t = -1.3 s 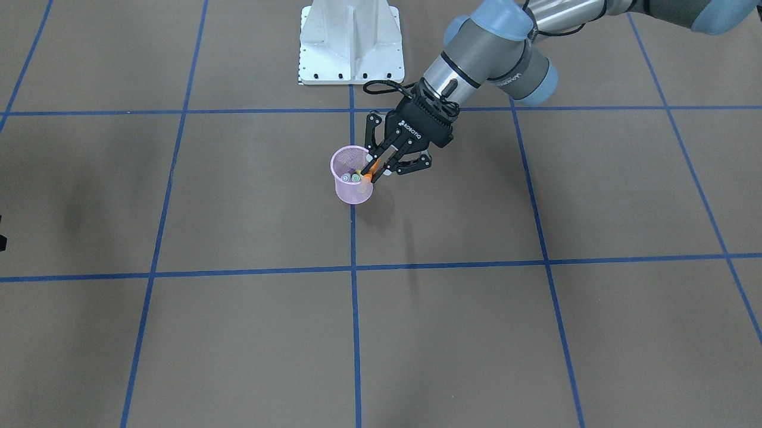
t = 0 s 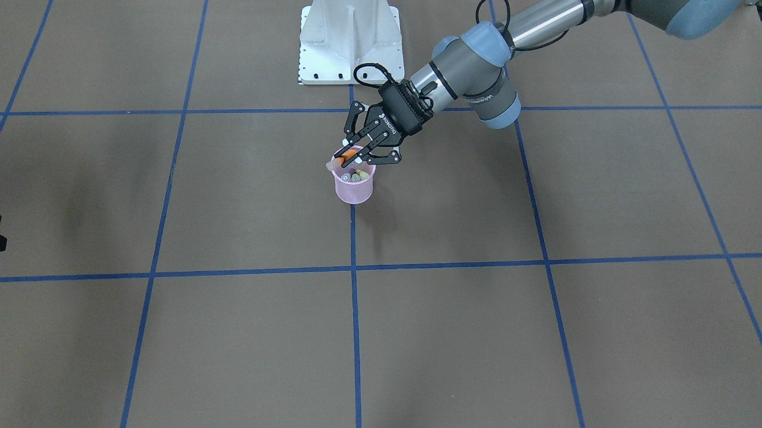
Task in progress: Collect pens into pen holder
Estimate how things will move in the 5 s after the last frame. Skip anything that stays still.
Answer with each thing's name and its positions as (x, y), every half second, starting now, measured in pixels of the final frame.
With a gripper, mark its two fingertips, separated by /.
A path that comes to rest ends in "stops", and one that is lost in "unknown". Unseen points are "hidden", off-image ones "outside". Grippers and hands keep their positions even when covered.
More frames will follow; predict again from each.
robot's left gripper: (342, 165)/(336, 158) (347, 172)/(333, 153) (360, 178)/(332, 141) (421, 214)/(387, 180) (577, 244)/(536, 210) (747, 240)/(696, 210) outside outside outside outside outside
robot's right gripper: (1, 248)/outside (1, 248)/outside (0, 248)/outside outside outside outside outside outside stops

